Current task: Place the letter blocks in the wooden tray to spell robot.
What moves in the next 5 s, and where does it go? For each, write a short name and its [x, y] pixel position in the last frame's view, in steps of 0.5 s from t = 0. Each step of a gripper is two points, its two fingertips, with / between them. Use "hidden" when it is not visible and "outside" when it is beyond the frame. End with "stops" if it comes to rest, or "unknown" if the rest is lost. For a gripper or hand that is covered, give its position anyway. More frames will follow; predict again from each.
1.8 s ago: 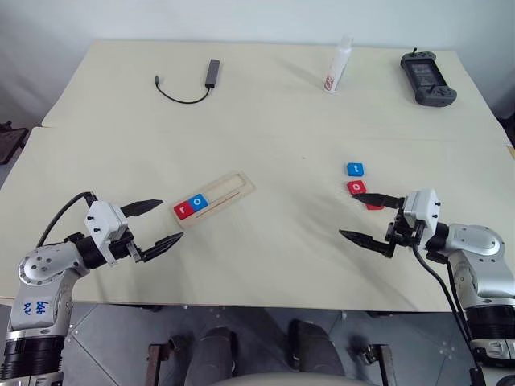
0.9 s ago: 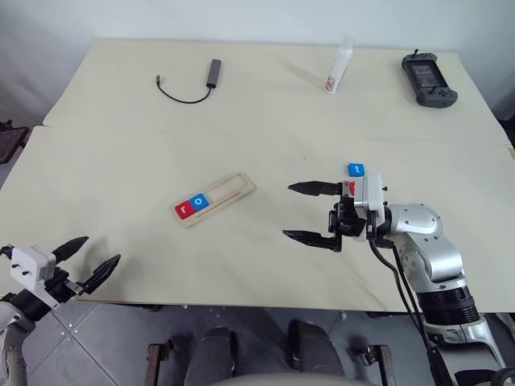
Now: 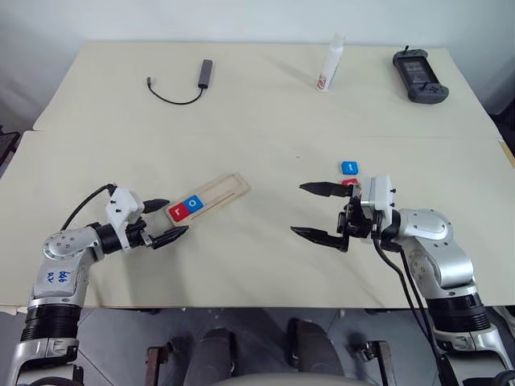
wooden tray: [208, 201] [235, 213] [267, 226] [289, 235] stops
red letter r block: [179, 211] [203, 220] [234, 227] [257, 229] stops
blue letter o block: [193, 204] [219, 215] [250, 225] [274, 230] stops
blue letter t block: [348, 167] [355, 169] [360, 170] [360, 170] [357, 170] stops
left gripper: [170, 201]/[189, 227] [199, 209]/[211, 237] [232, 214]/[237, 245] [243, 211]/[245, 244] [216, 198]/[223, 234] [205, 193]/[218, 229] [205, 194]/[221, 229] [205, 193]/[221, 229] [205, 192]/[221, 229] [209, 193]/[224, 229] [214, 197]/[226, 235]
right gripper: [299, 187]/[291, 228] [319, 194]/[308, 233] [345, 201]/[329, 237] [393, 208]/[365, 237] [432, 202]/[396, 222] [408, 178]/[383, 191] [366, 174]/[360, 176] [363, 184]/[357, 186] [359, 193]/[352, 195] [364, 202]/[355, 203] [372, 202]/[357, 208]

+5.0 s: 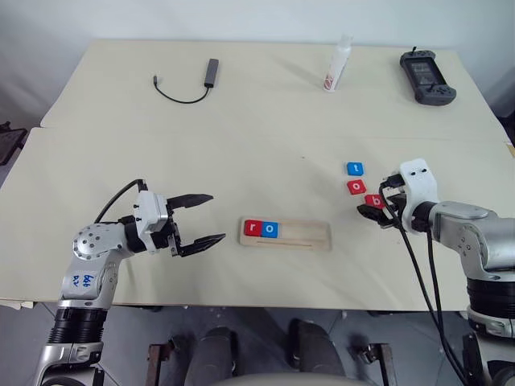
red letter b block: [375, 202] [384, 210] [376, 230] [370, 243] [371, 244] [370, 243] [351, 238] [320, 232] [290, 225] [287, 230] [289, 231]
left gripper: [214, 197]/[226, 235] [226, 201]/[236, 240] [240, 206]/[246, 245] [245, 206]/[249, 246] [242, 209]/[246, 250] [239, 215]/[245, 257] [237, 216]/[243, 258] [233, 217]/[241, 258] [229, 217]/[238, 257] [230, 216]/[239, 256] [212, 207]/[226, 243]
right gripper: [372, 202]/[357, 208] [382, 208]/[372, 213] [375, 228]/[367, 231] [370, 238]/[361, 238] [378, 232]/[371, 253] [375, 229]/[371, 259] [353, 227]/[350, 250] [323, 222]/[320, 242] [294, 217]/[291, 234] [305, 209]/[301, 237] [387, 204]/[365, 233]

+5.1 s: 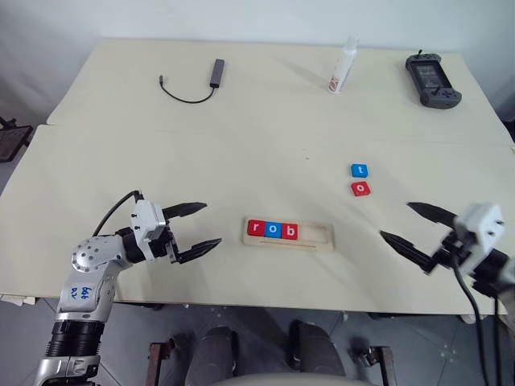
red letter o block: [360, 189] [357, 187] [359, 188] [357, 187] [353, 187] [352, 187] [362, 214] [368, 238] [367, 240] [366, 240] [359, 234]
left gripper: [208, 205]/[222, 240] [208, 199]/[223, 234] [212, 195]/[227, 229] [216, 197]/[232, 231] [220, 198]/[235, 235] [223, 199]/[238, 236] [234, 197]/[246, 235] [242, 198]/[252, 235] [237, 202]/[247, 240] [233, 207]/[243, 247] [234, 210]/[242, 250]
right gripper: [406, 203]/[380, 232] [435, 206]/[401, 228] [400, 162]/[368, 174] [368, 181]/[350, 185] [355, 185]/[341, 189] [351, 184]/[342, 188] [361, 211]/[352, 214] [368, 233]/[360, 240] [376, 226]/[370, 250] [377, 220]/[374, 255] [364, 221]/[361, 245]

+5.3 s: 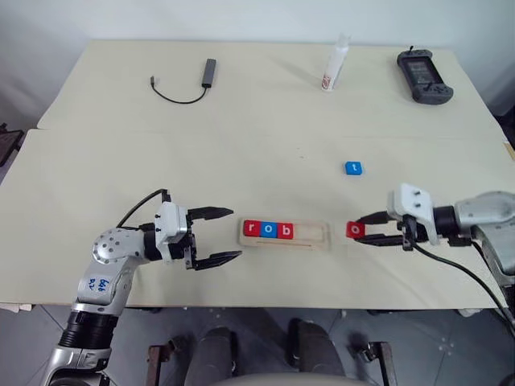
red letter o block: [355, 230] [321, 228] [306, 233] [305, 233] [305, 233] [304, 232] [305, 230] [305, 228] [304, 227] [301, 227] [298, 227]
left gripper: [234, 211]/[242, 253] [232, 212]/[242, 253] [231, 212]/[242, 253] [231, 210]/[243, 250] [232, 208]/[243, 249] [232, 208]/[243, 249] [232, 208]/[243, 249] [229, 205]/[240, 244] [226, 201]/[238, 238] [226, 203]/[238, 240] [228, 206]/[240, 244]
right gripper: [356, 221]/[353, 239] [321, 218]/[320, 239] [312, 218]/[311, 244] [311, 232]/[310, 247] [304, 239]/[304, 241] [302, 238]/[302, 241] [315, 235]/[315, 239] [375, 227]/[361, 239] [421, 194]/[389, 215] [374, 157]/[351, 169] [355, 170]/[344, 174]

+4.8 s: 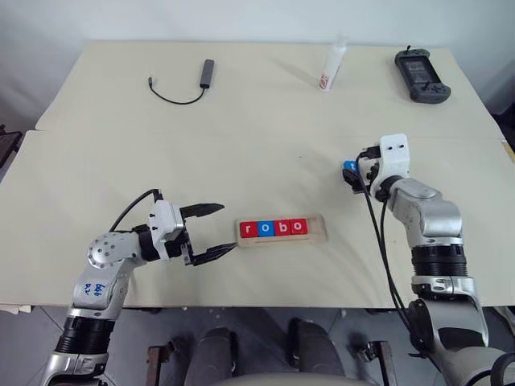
red letter r block: [249, 229] [248, 230] [249, 229] [249, 229] [250, 229] [252, 230] [251, 230] [250, 230] [251, 244] stops
blue letter o block: [266, 228] [265, 228] [266, 228] [266, 228] [267, 229] [269, 229] [268, 229] [267, 229] [267, 238] stops
blue letter t block: [352, 168] [355, 174] [367, 194] [366, 229] [367, 230] [369, 232] [347, 228] [325, 224] [317, 220] [315, 220] [311, 224]
left gripper: [224, 207]/[237, 244] [232, 206]/[243, 245] [242, 203]/[252, 243] [248, 206]/[255, 245] [242, 209]/[250, 248] [240, 211]/[249, 252] [237, 212]/[247, 252] [233, 212]/[245, 252] [231, 212]/[244, 252] [230, 212]/[243, 253] [222, 220]/[234, 258]
right gripper: [354, 167]/[343, 171] [356, 174]/[347, 179] [367, 195]/[358, 201] [369, 228]/[358, 239] [381, 221]/[366, 252] [370, 217]/[368, 241] [349, 216]/[347, 237] [327, 215]/[326, 232] [318, 210]/[319, 232] [325, 207]/[324, 211] [315, 214]/[315, 217]

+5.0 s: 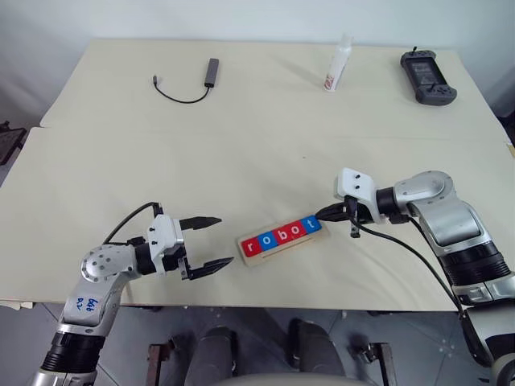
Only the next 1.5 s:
red letter r block: [250, 247] [248, 245] [241, 236] [241, 236]
blue letter t block: [311, 224] [310, 226] [307, 236] [307, 236]
right gripper: [315, 214]/[315, 217] [327, 216]/[327, 220] [319, 240]/[319, 244] [339, 232]/[338, 241]

